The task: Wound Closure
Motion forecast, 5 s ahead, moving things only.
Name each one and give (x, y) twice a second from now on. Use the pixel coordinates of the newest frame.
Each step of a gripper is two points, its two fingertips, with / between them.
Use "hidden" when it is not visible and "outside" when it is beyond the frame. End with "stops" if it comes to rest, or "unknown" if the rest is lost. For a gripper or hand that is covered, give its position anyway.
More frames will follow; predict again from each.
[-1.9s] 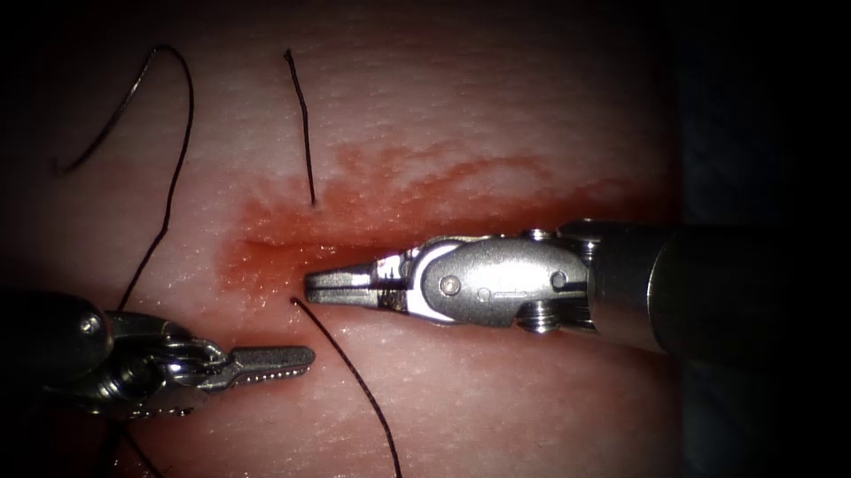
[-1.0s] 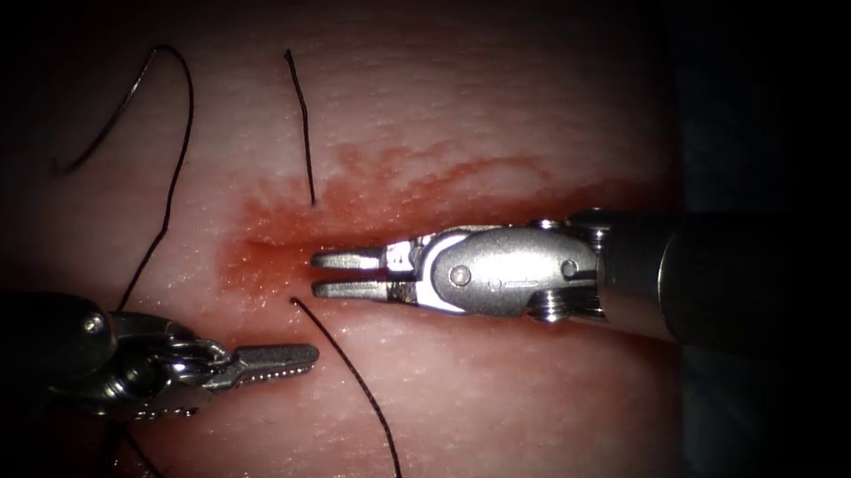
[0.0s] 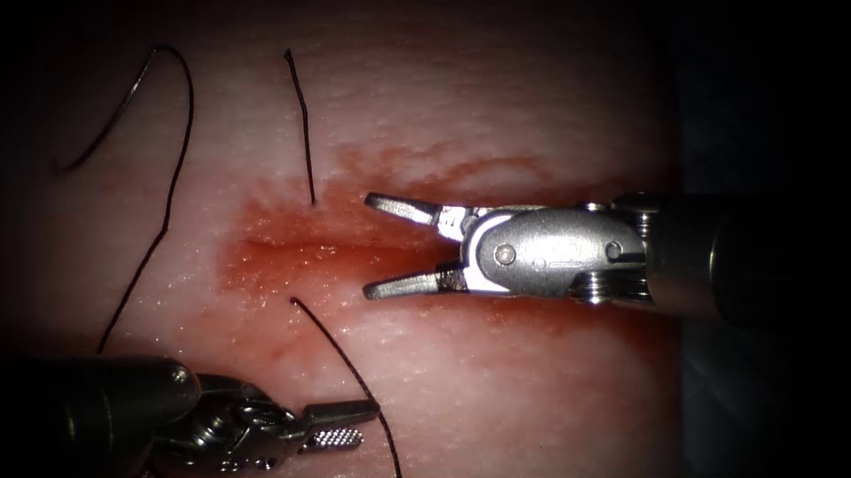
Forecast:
left gripper: (376, 408)/(362, 438) (399, 414)/(367, 463) (420, 436)/(402, 464) (429, 450)/(423, 462) (394, 439)/(388, 449) (368, 420)/(361, 430) (354, 392)/(347, 404) (349, 374)/(342, 387) (350, 362)/(342, 376) (362, 353)/(354, 367) (370, 330)/(342, 382)
right gripper: (367, 199)/(364, 292) (368, 200)/(367, 295) (371, 205)/(369, 298) (372, 210)/(370, 302) (371, 216)/(369, 308) (353, 227)/(354, 315) (312, 245)/(318, 326) (286, 266)/(293, 327) (271, 288)/(275, 321) (286, 289)/(290, 309) (307, 280)/(308, 293)

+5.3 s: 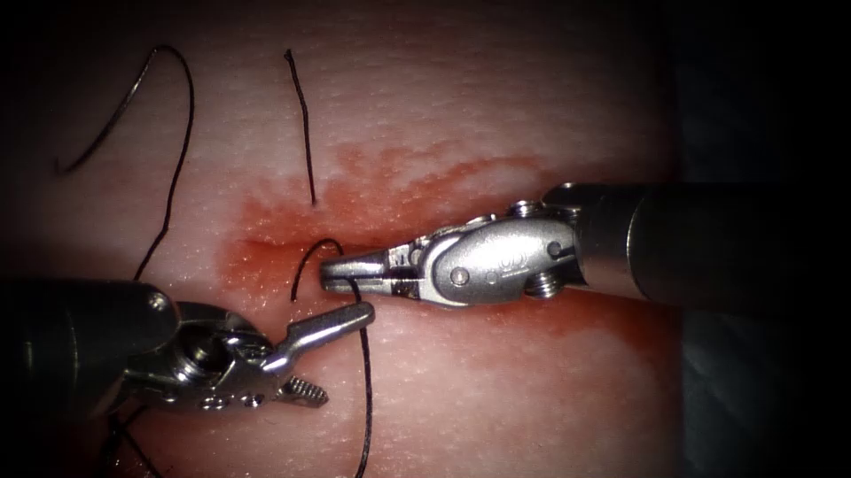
black suture thread: (239, 260) (239, 258) (240, 256) (242, 255) (244, 254) (246, 254) (246, 254) (246, 254) (218, 250) (198, 242) (195, 239)
left gripper: (372, 311)/(326, 400) (381, 324)/(343, 398) (383, 336)/(351, 398) (385, 351)/(355, 406) (388, 369)/(362, 416) (392, 388)/(368, 427) (389, 406)/(373, 432) (386, 424)/(378, 436) (306, 389)/(298, 402) (218, 358)/(211, 373) (168, 353)/(163, 369)
right gripper: (320, 270)/(322, 283) (323, 229)/(324, 244) (334, 191)/(335, 206) (344, 168)/(345, 183) (349, 155)/(350, 169) (354, 141)/(355, 155) (356, 136)/(357, 150) (356, 133)/(358, 147) (356, 174)/(358, 187) (344, 230)/(346, 244) (370, 237)/(376, 294)

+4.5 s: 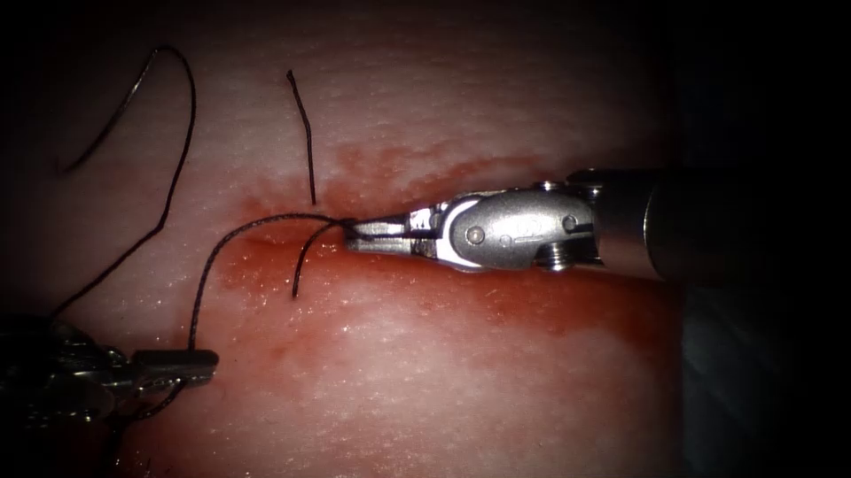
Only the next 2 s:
black suture thread: (198, 242) (195, 239) (192, 237) (189, 231) (186, 227)
left gripper: (218, 358)/(211, 373) (168, 353)/(163, 369) (126, 346)/(122, 363) (117, 337)/(113, 355) (110, 329)/(106, 348)
right gripper: (344, 230)/(346, 244) (370, 237)/(376, 294) (396, 237)/(406, 327) (430, 205)/(437, 294) (457, 179)/(461, 268)

